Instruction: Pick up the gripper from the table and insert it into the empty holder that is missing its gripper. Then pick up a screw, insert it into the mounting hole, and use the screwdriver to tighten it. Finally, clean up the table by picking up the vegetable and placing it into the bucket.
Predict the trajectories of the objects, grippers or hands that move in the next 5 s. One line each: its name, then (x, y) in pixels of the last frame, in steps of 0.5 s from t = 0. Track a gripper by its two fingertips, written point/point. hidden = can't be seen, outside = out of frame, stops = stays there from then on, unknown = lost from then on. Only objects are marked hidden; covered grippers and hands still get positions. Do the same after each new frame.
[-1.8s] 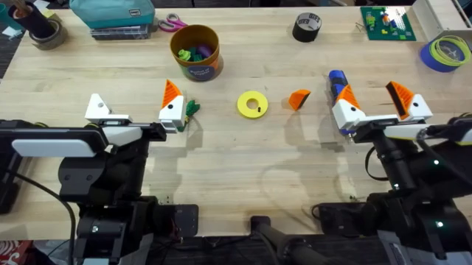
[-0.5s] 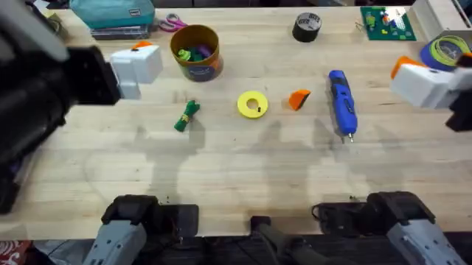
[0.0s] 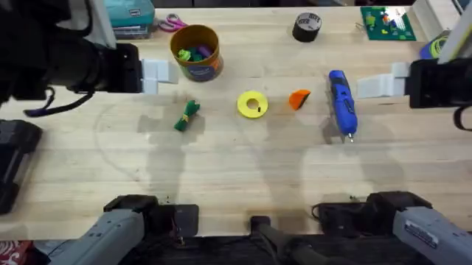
left gripper: (97, 76)/(174, 74) (105, 76)/(176, 79) (140, 82)/(202, 118) (150, 85)/(202, 123) (153, 90)/(199, 126) (155, 93)/(198, 127) (164, 99)/(190, 123) (166, 94)/(179, 109) (151, 76)/(169, 92) (134, 74)/(153, 85) (115, 65)/(182, 85)

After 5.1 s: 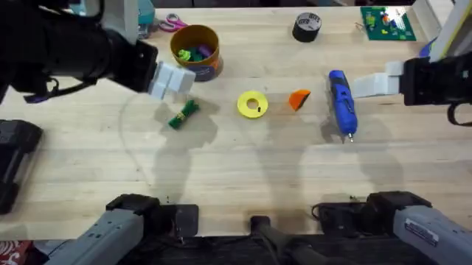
left gripper: (111, 63)/(188, 85) (96, 4)/(184, 3) (92, 0)/(178, 0) (99, 23)/(186, 32) (106, 46)/(193, 64) (128, 61)/(208, 90) (154, 75)/(225, 115) (185, 95)/(240, 146) (198, 108)/(244, 161) stops

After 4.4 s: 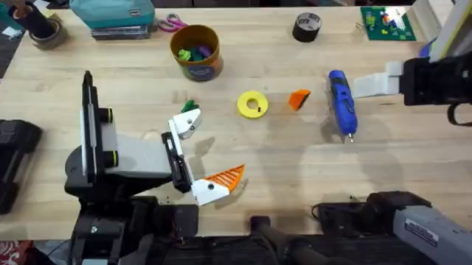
orange gripper finger piece: (299, 99) (299, 99) (299, 99) (299, 99) (299, 99) (299, 99) (299, 99) (299, 99) (298, 100) (297, 100) (301, 87)
right gripper: (353, 88)/(405, 85) (353, 88)/(405, 85) (353, 88)/(405, 85) (347, 87)/(399, 83) (322, 85)/(368, 77) (297, 82)/(338, 71) (289, 93)/(326, 81) (285, 103)/(321, 91) (287, 104)/(314, 95) (295, 101)/(303, 98) (300, 87)/(308, 84)

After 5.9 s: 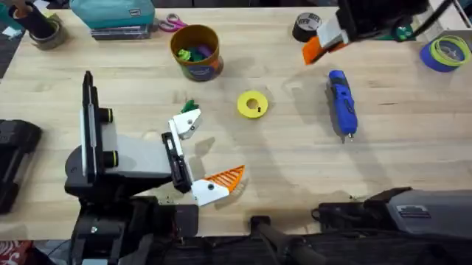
orange gripper finger piece: (316, 49) (288, 25) (254, 42) (239, 67) (236, 94) (226, 110) (219, 124) (216, 128) (215, 130) (215, 134) (214, 135)
right gripper: (312, 51)/(320, 50) (285, 24)/(292, 29) (256, 44)/(261, 52) (244, 68)/(248, 77) (242, 92)/(246, 101) (233, 108)/(239, 116) (227, 122)/(233, 130) (223, 126)/(229, 134) (222, 127)/(227, 136) (222, 132)/(227, 140) (221, 132)/(226, 141)

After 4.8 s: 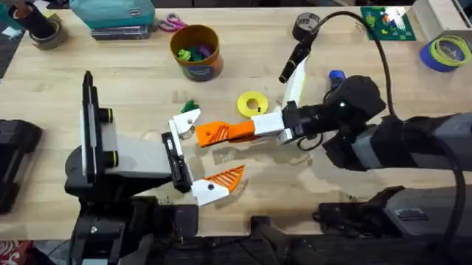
orange gripper finger piece: (215, 134) (213, 136) (213, 135) (213, 135) (213, 134) (214, 134) (212, 133) (210, 133) (207, 129) (202, 124) (200, 123)
right gripper: (222, 132)/(227, 140) (220, 134)/(225, 142) (219, 132)/(224, 141) (219, 132)/(224, 141) (219, 132)/(224, 141) (219, 132)/(225, 141) (218, 131)/(223, 141) (216, 131)/(221, 141) (213, 127)/(218, 137) (206, 120)/(212, 131) (204, 118)/(209, 129)

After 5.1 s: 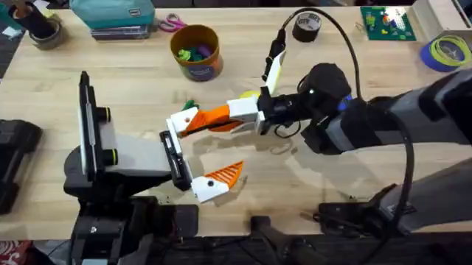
left gripper: (197, 107)/(243, 160) (226, 121)/(245, 165) stops
right gripper: (204, 118)/(209, 129) (206, 107)/(212, 128) (218, 94)/(225, 116) (246, 63)/(248, 87) (274, 56)/(284, 75) (312, 72)/(347, 75) (313, 90)/(360, 85) (288, 108)/(335, 98) (268, 116)/(311, 103) (253, 116)/(290, 102) (249, 120)/(279, 105)

